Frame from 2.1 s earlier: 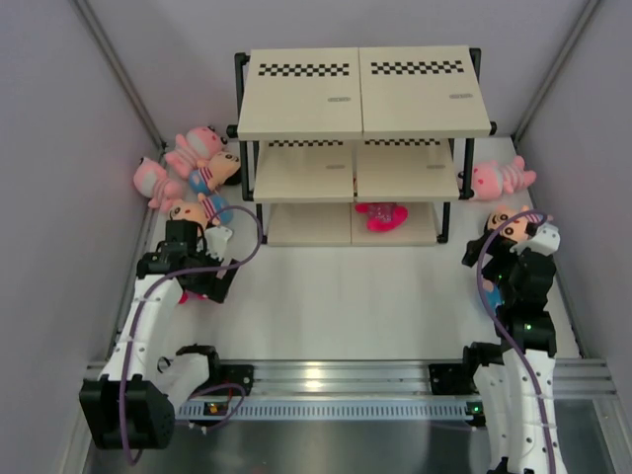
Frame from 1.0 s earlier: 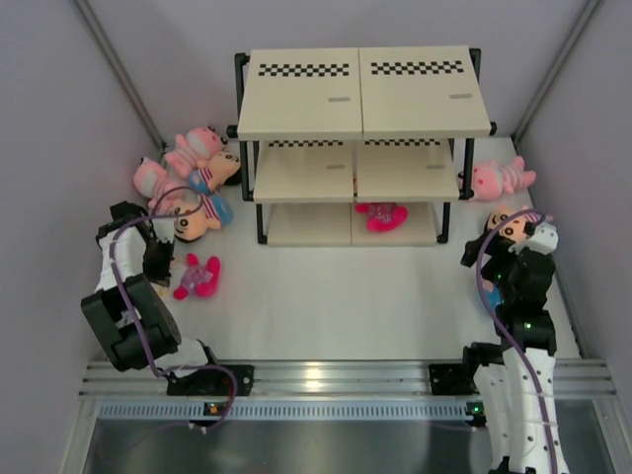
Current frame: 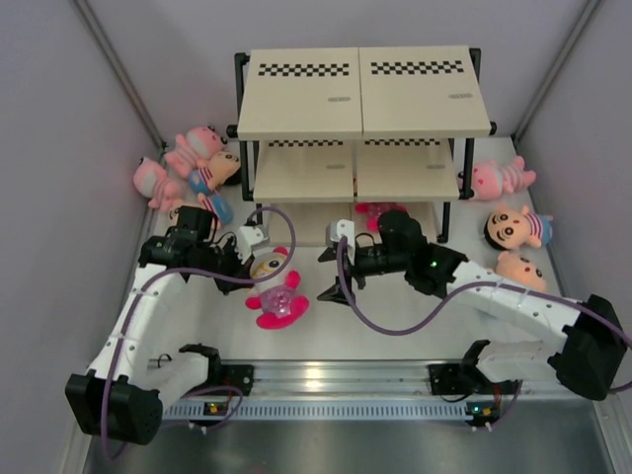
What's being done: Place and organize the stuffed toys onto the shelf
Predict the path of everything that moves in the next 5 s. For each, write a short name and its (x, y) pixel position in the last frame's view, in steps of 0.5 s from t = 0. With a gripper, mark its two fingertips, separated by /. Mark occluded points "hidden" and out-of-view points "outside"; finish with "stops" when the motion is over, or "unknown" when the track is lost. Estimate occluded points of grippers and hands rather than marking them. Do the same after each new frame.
magenta and white plush toy: (275, 288) (274, 288) (287, 259) (304, 222) (308, 208) (311, 205) stops
boy doll with striped shirt and blue shorts: (199, 215) (199, 215) (199, 215) (199, 215) (199, 215) (199, 215) (199, 216) (202, 221) (224, 243) (262, 273) (263, 277)
robot's left gripper: (253, 284)/(253, 284) (254, 284)/(254, 284) (236, 260)/(254, 287) (206, 247)/(234, 270) (206, 247)/(234, 270) (197, 244)/(227, 264) (165, 215)/(198, 220) (190, 221)/(190, 221) (209, 237)/(209, 237) (250, 265)/(250, 266) (250, 269)/(250, 269)
robot's right gripper: (317, 297)/(318, 262) (298, 324)/(295, 292) (303, 286)/(303, 285) (315, 233)/(316, 232) (315, 221)/(315, 220) (317, 227)/(330, 210) (323, 230)/(338, 210) (331, 236)/(347, 215) (318, 253)/(326, 221) (282, 296)/(275, 261) (276, 283)/(276, 282)

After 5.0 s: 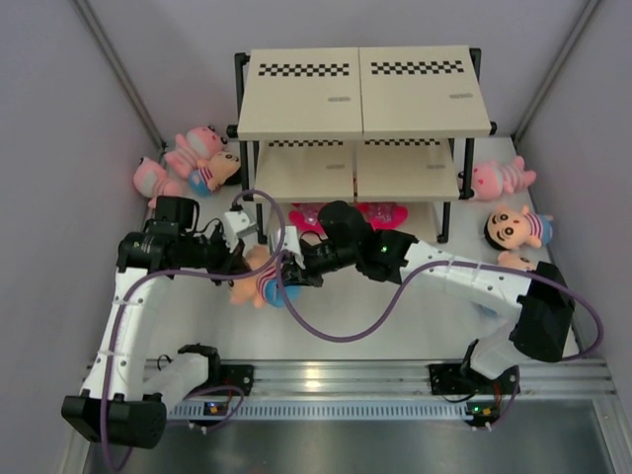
boy doll with striped shirt and blue shorts: (262, 277) (281, 231) (295, 159) (302, 146) (302, 149) (307, 145) stops
boy doll with striped shirt and blue shorts: (217, 172) (217, 172) (217, 172) (217, 172) (217, 172) (220, 174) (228, 164) (226, 172) (223, 210) (229, 233) (231, 237)
robot's left gripper: (250, 270)/(250, 270) (190, 218)/(224, 239) (174, 212)/(211, 226) (170, 208)/(207, 218) (183, 181)/(216, 184) (204, 173)/(233, 174) (223, 169)/(230, 170) (224, 177)/(224, 177) (215, 215)/(215, 215) (222, 242)/(222, 242) (222, 241)/(222, 241)
robot's right gripper: (276, 284)/(276, 283) (291, 227)/(291, 226) (289, 171)/(289, 170) (295, 158)/(296, 157) (286, 176)/(308, 147) (300, 205)/(317, 174) (306, 212)/(324, 182) (311, 216)/(329, 185) (262, 269)/(271, 233) (215, 281)/(224, 246) (222, 254)/(223, 253)

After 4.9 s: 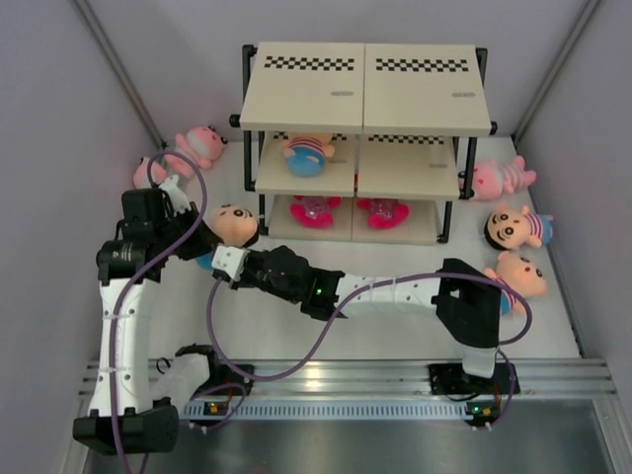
boy doll with striped shirt and blue shorts: (228, 234) (253, 256) (359, 171) (359, 158) (357, 149) (362, 148) stops
boy doll with striped shirt and blue shorts: (516, 228) (516, 228) (516, 228) (516, 228) (516, 228) (516, 228) (516, 228) (516, 228) (527, 222) (479, 212) (371, 222)
robot's left gripper: (222, 241)/(222, 241) (190, 224)/(226, 220) (177, 220)/(216, 217) (180, 220)/(218, 216) (181, 219)/(218, 215) (183, 219)/(220, 215) (185, 218)/(221, 215) (186, 219)/(223, 216) (190, 218)/(225, 217) (215, 224)/(244, 231) (246, 237)/(270, 256)
robot's right gripper: (222, 259)/(224, 252) (256, 268)/(256, 266) (364, 192)/(365, 190) (373, 177)/(374, 176) (366, 167)/(369, 158) (380, 187)/(402, 153) (429, 199)/(469, 187) (518, 200)/(550, 219) (520, 222)/(522, 223) (534, 164)/(536, 164) (398, 212)/(399, 212)

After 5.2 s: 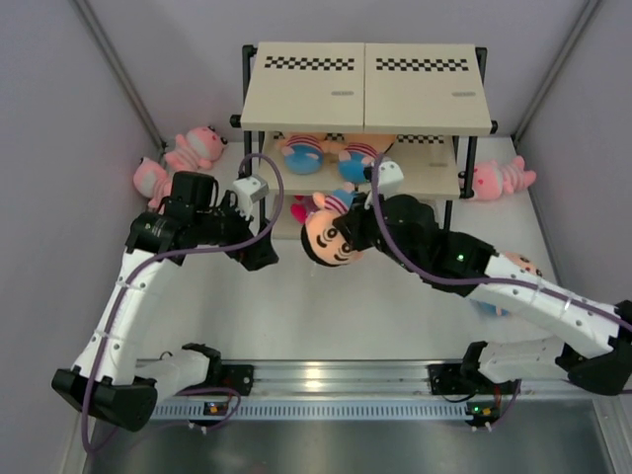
boy doll with striped shirt and blue shorts: (333, 226) (304, 215) (298, 218) (303, 245) (316, 287) (318, 294) (321, 285) (363, 250) (412, 193) (438, 155) (435, 152)
robot's left gripper: (254, 237)/(277, 258) (268, 224)/(289, 242) (279, 234)/(279, 234) (280, 261)/(281, 262) (291, 301)/(291, 302) (290, 301)/(290, 303) (288, 277)/(288, 298) (265, 234)/(281, 268) (247, 220)/(271, 250) (242, 218)/(267, 248) (242, 218)/(266, 247)
robot's right gripper: (337, 220)/(338, 219) (305, 211)/(306, 210) (287, 221)/(292, 218) (356, 256)/(359, 208) (361, 280)/(344, 244) (353, 301)/(337, 267) (340, 277)/(339, 275) (389, 262)/(390, 262) (454, 208)/(456, 208) (443, 176)/(444, 176) (433, 165)/(443, 168)

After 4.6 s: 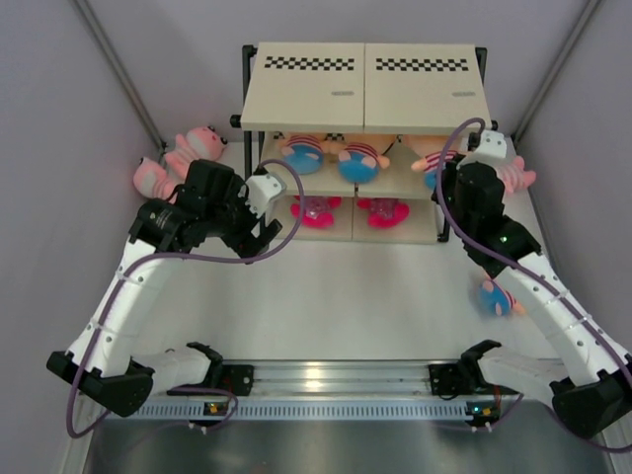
boy doll with striped shirt and blue shorts: (510, 283) (510, 283) (510, 283) (509, 283) (506, 280) (486, 268) (457, 250) (427, 231) (349, 240) (311, 245) (307, 245)
robot's left gripper: (242, 218)/(267, 248) (241, 218)/(266, 247) (240, 217)/(265, 247) (237, 224)/(262, 254) (237, 225)/(262, 255) (238, 225)/(263, 255) (239, 224)/(264, 253) (244, 221)/(268, 251) (255, 227)/(278, 254) (266, 229)/(285, 257) (281, 239)/(283, 242)
robot's right gripper: (442, 173)/(443, 173) (430, 162)/(447, 167) (427, 159)/(460, 169) (469, 199)/(508, 218) (516, 271)/(541, 302) (509, 274)/(510, 275) (538, 229)/(539, 230) (457, 196)/(458, 195) (332, 242)/(333, 241) (301, 238)/(301, 237) (309, 264)/(323, 236)

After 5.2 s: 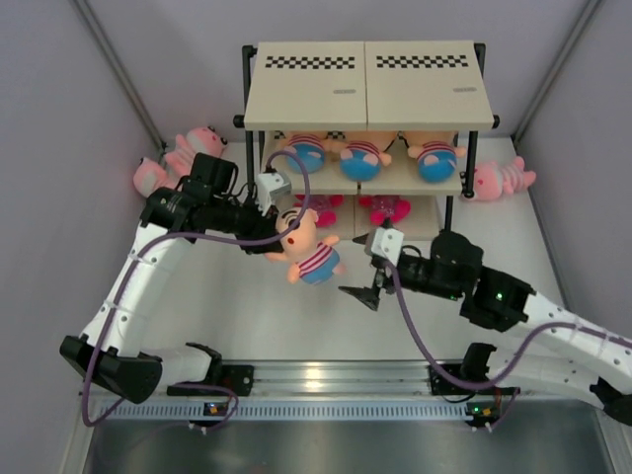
boy doll with striped shirt and blue shorts: (306, 142) (306, 142) (306, 142) (306, 142) (306, 142) (306, 142) (306, 142) (308, 142) (314, 144) (321, 145) (335, 147)
boy doll with striped shirt and blue shorts: (364, 148) (364, 148) (364, 148) (364, 148) (364, 148) (364, 148) (364, 148) (366, 148) (371, 148) (377, 148) (389, 149)
boy doll with striped shirt and blue shorts: (305, 246) (305, 248) (309, 245) (291, 231) (351, 241) (374, 246) (371, 248) (370, 249) (383, 247) (396, 244) (413, 238)
robot's left gripper: (281, 244)/(284, 247) (283, 246)/(286, 250) (273, 233)/(286, 255) (202, 192)/(237, 217) (247, 185)/(265, 203) (298, 159)/(309, 189) (302, 148)/(308, 178) (298, 151)/(301, 170) (304, 162)/(304, 162) (313, 166)/(313, 166) (331, 169)/(331, 169)
robot's right gripper: (338, 285)/(351, 241) (330, 292)/(332, 251) (326, 262)/(326, 261) (328, 251)/(328, 250) (376, 269)/(377, 268) (398, 269)/(399, 268) (394, 272)/(394, 271) (392, 273)/(393, 272) (393, 273)/(393, 272) (416, 269)/(417, 268) (430, 265)/(431, 265)

